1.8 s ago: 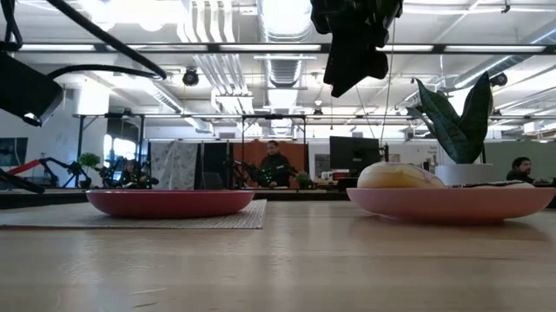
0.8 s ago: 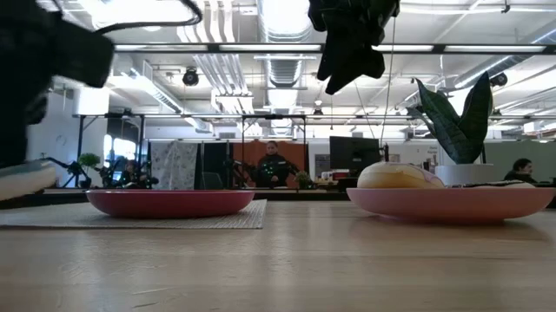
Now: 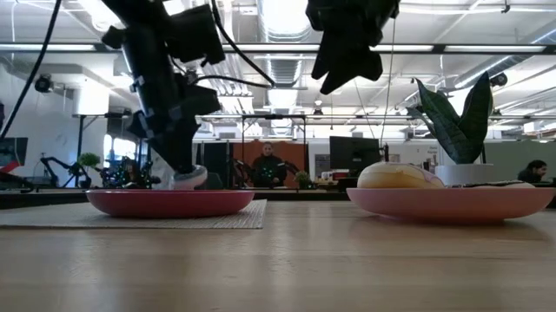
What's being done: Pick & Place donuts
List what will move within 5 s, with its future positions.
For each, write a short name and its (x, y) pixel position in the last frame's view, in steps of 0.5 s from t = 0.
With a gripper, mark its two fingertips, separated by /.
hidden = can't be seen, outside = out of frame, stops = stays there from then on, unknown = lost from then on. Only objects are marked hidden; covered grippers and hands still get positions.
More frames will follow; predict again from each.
yellow donut with pink icing: hidden hidden hidden hidden hidden hidden hidden (151, 165) (145, 164) (140, 163) (151, 130)
robot's left gripper: (188, 175)/(188, 175) (184, 184)/(191, 183) (137, 138)/(134, 128) outside outside outside (69, 137)/(69, 137) (154, 178)/(154, 178) (141, 188)/(143, 188) (138, 169)/(139, 169) (153, 133)/(155, 127)
robot's right gripper: (316, 80)/(323, 92) (312, 80)/(319, 92) (312, 80)/(319, 92) (308, 77)/(314, 90) (303, 74)/(310, 87) (302, 73)/(310, 87) (302, 73)/(310, 87) (303, 74)/(310, 87) (303, 74)/(310, 87) (298, 68)/(305, 83) (207, 84)/(216, 105)

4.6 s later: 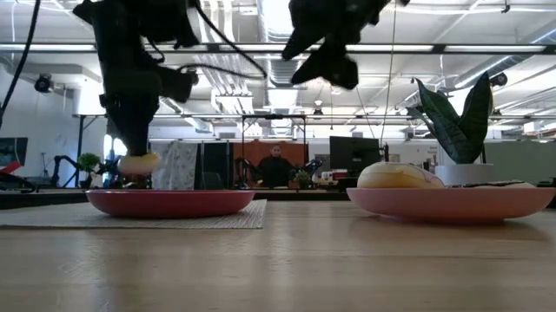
yellow donut with pink icing: (139, 163) (149, 131) (138, 148) (133, 173) hidden hidden hidden hidden hidden hidden hidden
robot's left gripper: (141, 164)/(142, 163) (152, 134)/(155, 126) (137, 142)/(140, 133) (125, 154)/(127, 148) (84, 104)/(74, 86) outside outside outside outside outside (39, 148)/(39, 148)
robot's right gripper: (286, 63)/(293, 82) (194, 92)/(203, 111) (135, 109)/(147, 128) (156, 154)/(170, 166) (204, 118)/(213, 126) (304, 119)/(311, 122) (368, 116)/(374, 120) (380, 124)/(385, 129) (379, 129)/(384, 133) (376, 127)/(382, 132) (372, 123)/(377, 129)

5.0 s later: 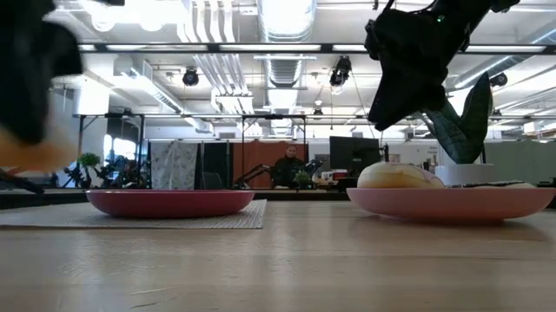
orange donut with red icing: (31, 149) (163, 159) (166, 186) stops
robot's left gripper: (39, 148)/(39, 148) (171, 155)/(171, 155) (170, 177)/(174, 177) (184, 117)/(190, 108) outside outside (161, 41)/(151, 16) (134, 59)/(120, 37) (136, 71)/(127, 54) (138, 87)/(134, 70) (139, 80)/(128, 69)
robot's right gripper: (372, 123)/(377, 129) (361, 115)/(367, 122) (362, 116)/(368, 123) (368, 115)/(372, 124) (439, 64)/(439, 76) outside/(464, 2) (466, 32)/(461, 45) (465, 69)/(461, 79) (466, 93)/(463, 101) (467, 100)/(464, 108) (467, 101)/(464, 108)

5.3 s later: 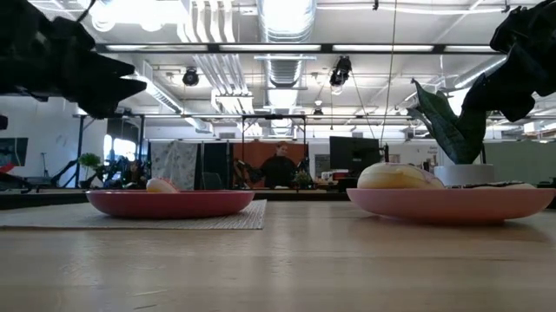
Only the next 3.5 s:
robot's right gripper: (467, 100)/(463, 108) (467, 100)/(463, 108) (467, 100)/(463, 108) (472, 39)/(456, 50) (453, 75)/(442, 81) stops

